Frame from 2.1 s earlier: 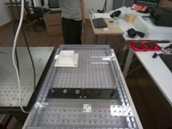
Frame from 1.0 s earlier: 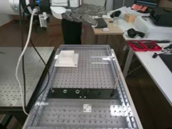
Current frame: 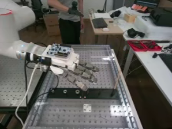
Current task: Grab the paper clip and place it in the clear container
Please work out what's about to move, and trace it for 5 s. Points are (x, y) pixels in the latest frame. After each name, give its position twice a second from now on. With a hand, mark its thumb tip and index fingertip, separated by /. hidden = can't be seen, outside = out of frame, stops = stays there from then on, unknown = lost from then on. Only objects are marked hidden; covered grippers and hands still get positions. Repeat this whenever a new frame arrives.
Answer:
robot hand: (87, 89)/(96, 81) (90, 104)/(101, 96) (100, 108)/(109, 98) (107, 112)/(113, 100) (110, 115)/(115, 103) (110, 118)/(116, 107) (111, 121)/(117, 109) (111, 122)/(117, 111) (111, 123)/(117, 112) (111, 121)/(116, 110) (111, 109)/(116, 99)
human hand in black glove on the left: (79, 15)/(83, 16) (82, 17)/(87, 18) (83, 19)/(89, 19) (84, 21)/(90, 21) (85, 23)/(91, 23) (85, 24)/(91, 24) (85, 25)/(91, 25) (85, 25)/(92, 25) (86, 25)/(92, 26) (86, 24)/(91, 24) (85, 18)/(91, 18)
bare human hand on the right: (82, 27)/(83, 29) (80, 28)/(81, 30) (79, 27)/(80, 30) (78, 27)/(79, 29) (78, 27)/(78, 30) outside outside outside outside outside outside

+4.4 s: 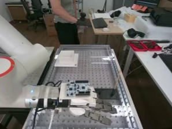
robot hand: (111, 123)/(116, 112) (111, 111)/(116, 101) (111, 99)/(116, 91) (110, 67)/(114, 60) (110, 41)/(112, 35) (112, 44)/(115, 38) (113, 54)/(116, 49) (111, 61)/(114, 55) (111, 55)/(115, 49) (110, 43)/(115, 36) (105, 35)/(111, 27)
human hand in black glove on the left: (86, 25)/(92, 26) (85, 19)/(91, 19) (85, 13)/(90, 13) (86, 7)/(90, 7) (88, 7)/(92, 6) (89, 10)/(93, 10) (89, 13)/(93, 13) (89, 14)/(93, 13) (87, 8)/(91, 7) (85, 1)/(89, 0) outside
bare human hand on the right: outside outside (80, 29)/(80, 32) outside outside outside outside (82, 26)/(83, 28) (88, 23)/(91, 25) (96, 23)/(100, 23) outside

